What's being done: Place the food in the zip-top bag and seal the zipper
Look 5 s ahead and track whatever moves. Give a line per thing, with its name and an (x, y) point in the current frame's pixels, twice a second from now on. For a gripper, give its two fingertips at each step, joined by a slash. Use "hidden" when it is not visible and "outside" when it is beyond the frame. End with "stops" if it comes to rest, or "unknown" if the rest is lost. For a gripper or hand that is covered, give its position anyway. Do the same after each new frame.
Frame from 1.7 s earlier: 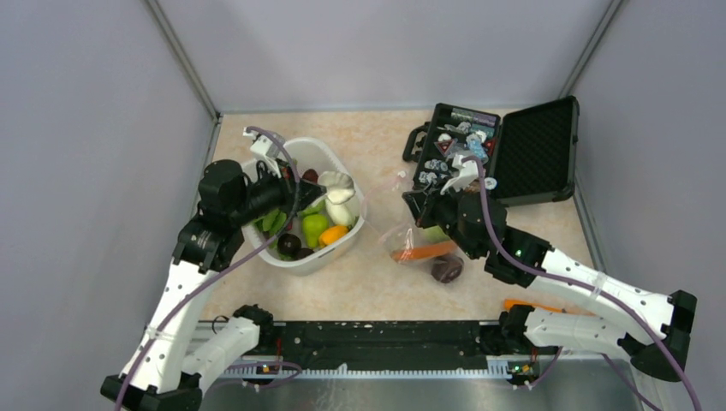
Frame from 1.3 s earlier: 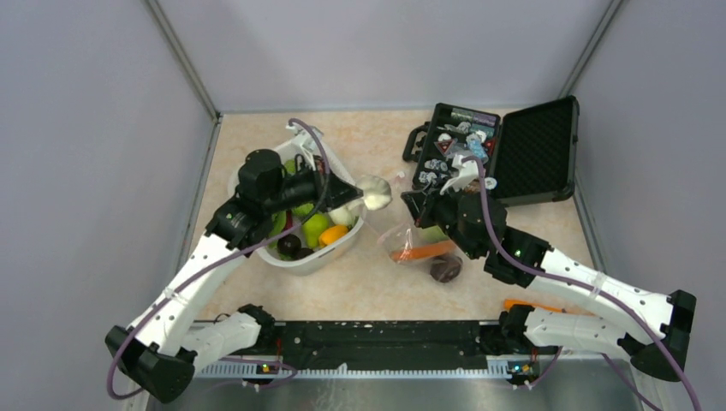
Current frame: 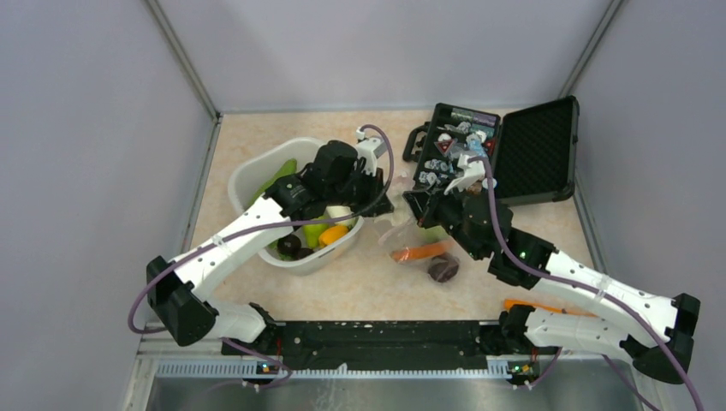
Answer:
white garlic bulb: (395, 212) (412, 237) (411, 238) (411, 238) (411, 238) (411, 238) (411, 238) (410, 240) stops
round green cabbage: hidden hidden hidden hidden hidden hidden hidden (311, 190) (308, 184) (315, 182) (345, 197)
robot's left gripper: (391, 207)/(392, 207) (375, 198)/(398, 208) (325, 187)/(359, 196) (298, 203)/(330, 202) (290, 200)/(322, 199) (292, 203)/(319, 203) (299, 203)/(315, 203) (298, 191)/(314, 190) (293, 188)/(309, 187) (298, 185)/(314, 186) (333, 199)/(344, 206)
robot's right gripper: (406, 191)/(406, 191) (410, 192)/(410, 192) (411, 196)/(411, 196) (411, 196)/(411, 196) (411, 196)/(411, 196) (411, 196)/(411, 196) (411, 196)/(411, 196) (411, 196)/(411, 196) (390, 208)/(390, 208) (387, 213)/(387, 213) (394, 206)/(394, 206)

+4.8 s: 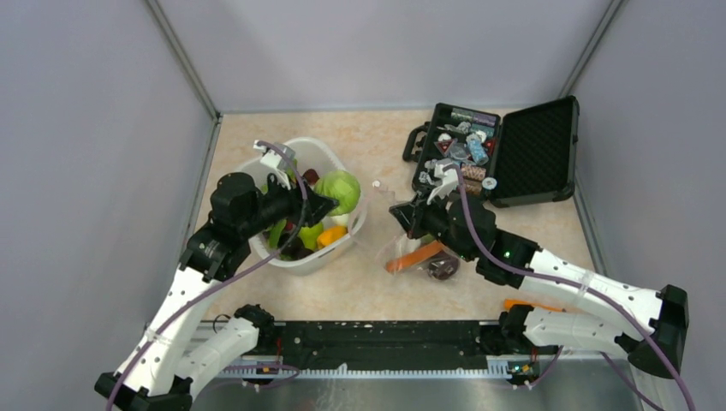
clear zip-top bag: (413, 235) (413, 235) (414, 234) (412, 233) (415, 230) (416, 231) (416, 232) (426, 227) (464, 225) (419, 232) (419, 231)
round green cabbage: (338, 192) (358, 207) (370, 210) (374, 210) (383, 208) (399, 227) (401, 233) (419, 225) (459, 226) (413, 228) (413, 230)
orange carrot: (415, 257) (415, 255) (414, 254) (412, 253) (415, 249) (418, 253) (416, 255) (427, 254) (470, 253) (419, 251) (427, 253)
dark purple round fruit: (442, 266) (442, 266) (442, 266) (441, 266) (441, 265) (443, 265) (441, 265) (446, 267) (487, 273) (451, 267) (444, 271)
robot's left gripper: (324, 194)/(337, 200) (345, 205)/(354, 213) (357, 210)/(367, 215) (358, 210)/(372, 218) (359, 206)/(385, 223) (347, 187)/(379, 204) (353, 212)/(373, 220) (394, 208)/(394, 208) (426, 190)/(426, 190) (370, 204)/(370, 204) (377, 201)/(377, 201)
robot's right gripper: (392, 206)/(392, 206) (395, 204)/(395, 204) (395, 202)/(395, 202) (388, 202)/(388, 202) (401, 195)/(401, 195) (406, 193)/(406, 193) (401, 194)/(401, 194) (435, 193)/(435, 193) (478, 184)/(478, 184) (405, 205)/(405, 205) (424, 193)/(424, 193)

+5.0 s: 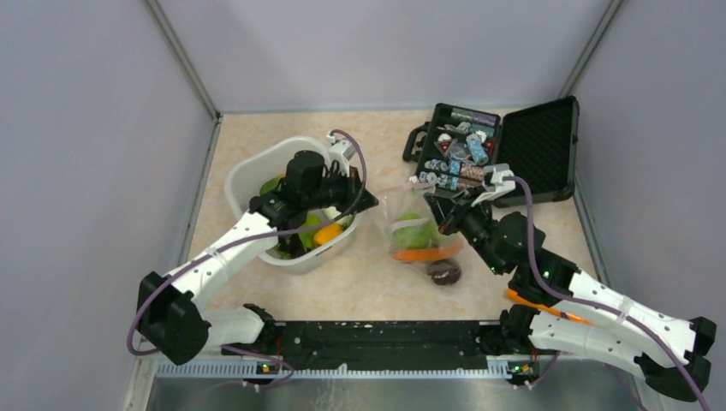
white plastic tub: (294, 203) (294, 203) (294, 203) (294, 203) (294, 203) (298, 205) (312, 213) stops
white radish with green leaves: (336, 209) (336, 209) (336, 209) (336, 209) (336, 209) (340, 211) (353, 221) stops
robot's left gripper: (377, 201)/(377, 201) (360, 199)/(377, 206) (326, 183)/(356, 191) (292, 193)/(324, 190) (309, 209)/(338, 208) (329, 225)/(354, 228) (335, 226)/(362, 234) (332, 205)/(358, 211) (335, 210)/(359, 211) (332, 207)/(357, 209) (340, 209)/(354, 210)

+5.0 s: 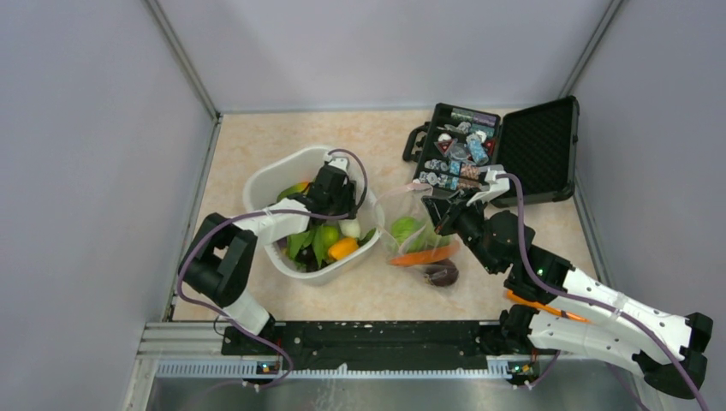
white radish with green leaves: (349, 221) (344, 212) (335, 204) (348, 182) (374, 176) (393, 190) (402, 203) (403, 215) (407, 219) (413, 219) (414, 221)
robot's left gripper: (340, 209)/(355, 210) (334, 195)/(344, 195) (324, 185)/(335, 186) (335, 161)/(343, 165) (358, 151)/(365, 156) (385, 170)/(393, 174) (396, 187)/(405, 192) (397, 205)/(405, 212) (408, 203)/(418, 212) (383, 193)/(409, 213) (366, 193)/(389, 205)

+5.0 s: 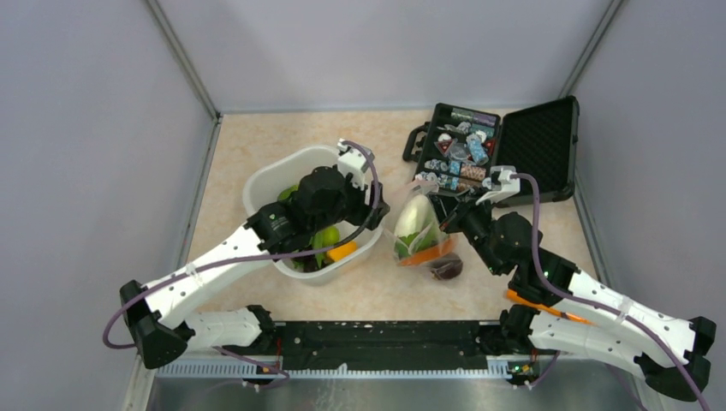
clear zip-top bag: (424, 229) (424, 227) (430, 225) (441, 230) (442, 234) (435, 231) (423, 224) (432, 224) (430, 223) (421, 224) (421, 222)
round green cabbage: (422, 235) (422, 235) (431, 235) (443, 237) (440, 236) (434, 236) (422, 234) (433, 236) (433, 232) (424, 233) (422, 230)
white radish with green leaves: (414, 221) (412, 220) (420, 220) (431, 224) (426, 227) (424, 220) (431, 206) (437, 208) (423, 203) (416, 201) (416, 196)
orange carrot: (428, 254) (428, 254) (436, 256) (451, 259) (452, 258) (442, 256) (415, 253) (426, 254) (429, 251) (420, 251) (417, 249)
dark purple round fruit: (447, 267) (446, 266) (451, 269) (466, 271) (468, 266) (453, 266) (410, 270) (429, 271) (442, 269) (428, 271) (424, 269)
robot's left gripper: (366, 196)/(389, 207) (388, 214)/(388, 214) (408, 181)/(408, 181) (391, 171)/(416, 186) (390, 223)/(406, 233) (409, 215)/(409, 215) (427, 185)/(427, 185) (413, 176)/(413, 176) (412, 182)/(412, 182) (402, 179)/(402, 179) (412, 177)/(412, 177)
robot's right gripper: (431, 192)/(431, 192) (431, 193)/(431, 193) (447, 193)/(447, 193) (452, 193)/(452, 193) (446, 194)/(446, 194) (445, 193)/(445, 193) (461, 197)/(461, 197) (457, 189)/(457, 189) (432, 186)/(432, 186) stops

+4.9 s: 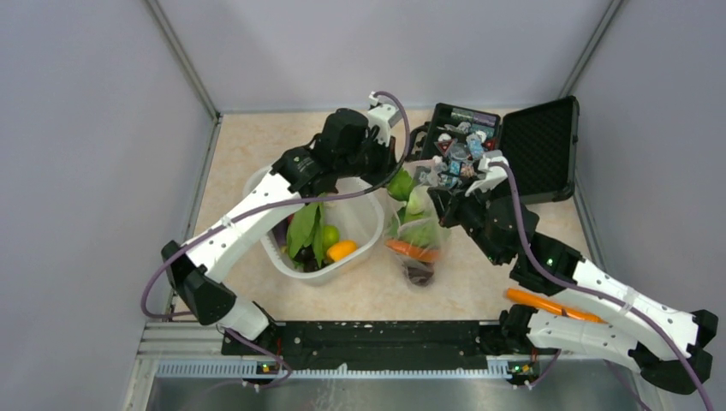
clear zip-top bag: (416, 225) (432, 216) (440, 231) (431, 236) (431, 236) (431, 236) (433, 236) (429, 235) (425, 235) (437, 238) (448, 241)
round green cabbage: (419, 232) (430, 225) (442, 236) (434, 235) (433, 235) (430, 236) (427, 237) (425, 234) (424, 233) (433, 236) (443, 240)
white radish with green leaves: (412, 198) (428, 193) (416, 208) (417, 210) (416, 211) (417, 215) (422, 213) (424, 209) (424, 207) (429, 213) (433, 220)
orange carrot: (413, 251) (429, 244) (441, 258) (431, 255) (431, 255) (430, 255) (431, 255) (426, 253) (423, 251) (434, 254) (446, 256)
dark purple round fruit: (419, 272) (439, 259) (461, 278) (451, 269) (450, 269) (450, 269) (451, 270) (441, 271) (436, 271) (452, 271) (469, 271)
robot's left gripper: (403, 175)/(403, 175) (416, 182)/(416, 182) (397, 196)/(397, 196) (368, 182)/(394, 194) (392, 187)/(406, 200) (404, 206)/(417, 216) (412, 219)/(415, 222) (409, 207)/(429, 224) (410, 191)/(428, 202) (426, 198)/(428, 200) (427, 216)/(428, 217)
robot's right gripper: (431, 187)/(431, 187) (452, 178)/(452, 178) (427, 188)/(427, 188) (425, 191)/(425, 191) (420, 193)/(420, 193) (420, 192)/(420, 192) (428, 191)/(428, 191) (431, 190)/(431, 190) stops

